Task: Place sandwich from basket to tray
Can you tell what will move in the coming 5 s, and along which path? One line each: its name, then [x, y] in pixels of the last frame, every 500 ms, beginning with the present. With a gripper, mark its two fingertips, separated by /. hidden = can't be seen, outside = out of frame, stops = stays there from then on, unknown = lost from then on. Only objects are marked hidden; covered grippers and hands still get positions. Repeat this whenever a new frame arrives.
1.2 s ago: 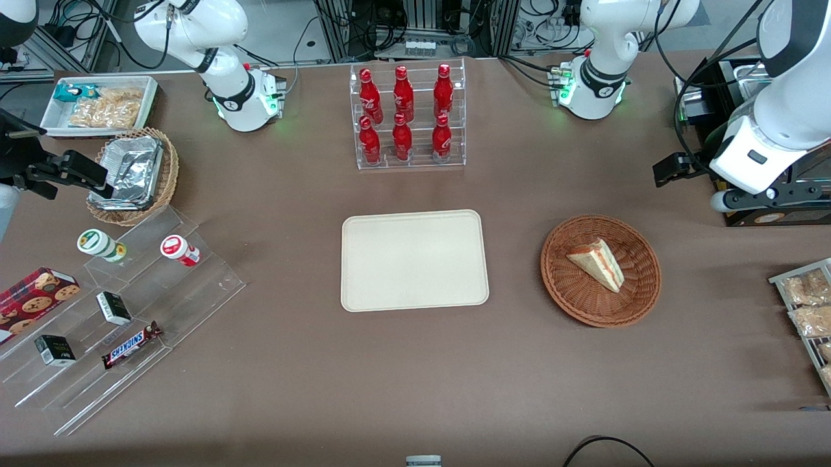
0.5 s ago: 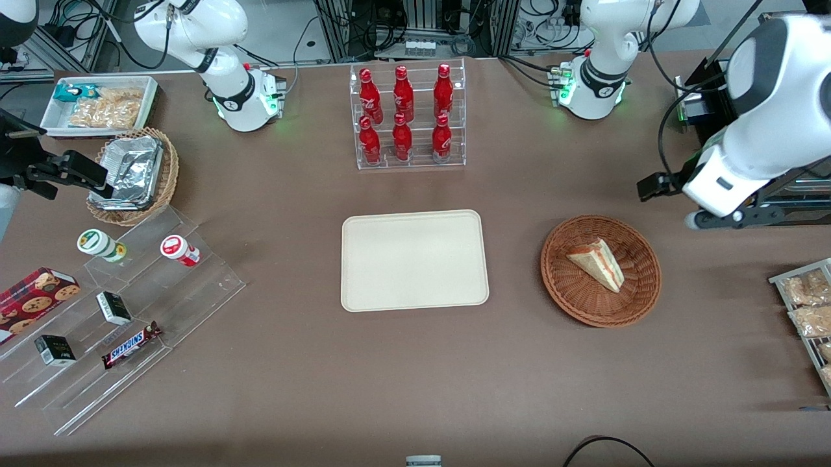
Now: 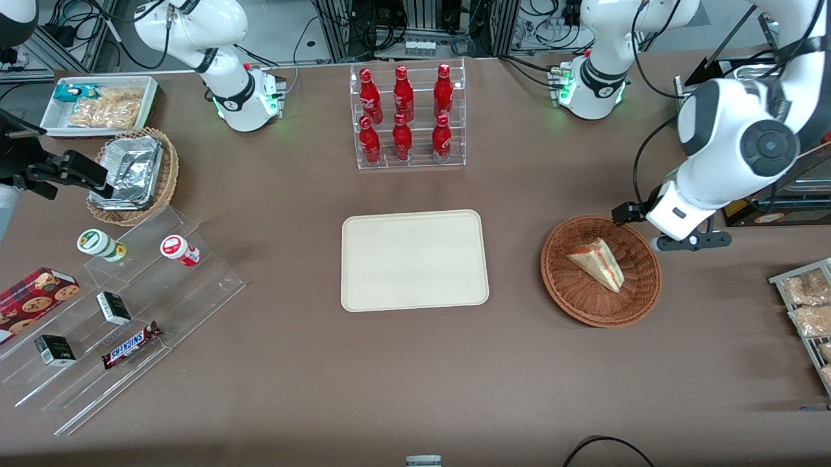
triangular sandwich: [597, 265] [597, 265] [597, 265] [597, 265] [597, 264] [592, 262] [582, 259] [523, 260] [471, 259] [432, 255] [420, 255]
gripper: [618, 223]/[659, 220] [604, 236]/[640, 227] [599, 251]/[625, 228] [589, 258]/[609, 231] [586, 262]/[604, 237] [592, 258]/[598, 249] [580, 246]/[584, 242] [521, 240]/[526, 238] [464, 237]/[470, 236] [425, 233]/[430, 232] [415, 234]/[420, 233]

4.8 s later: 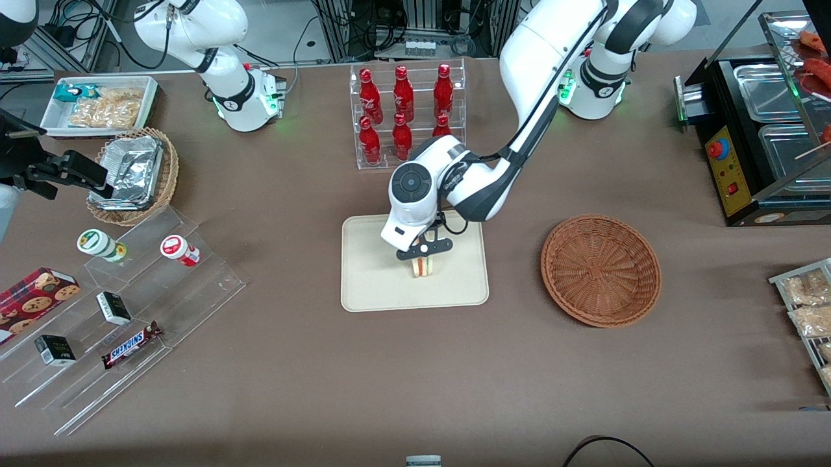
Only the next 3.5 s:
gripper: [417, 233]/[422, 232] [414, 240]/[419, 239] [399, 247]/[425, 240] [416, 240]/[452, 229] [488, 249]/[527, 235] [568, 237]/[612, 227] [632, 193]/[679, 190] [676, 168]/[727, 167]

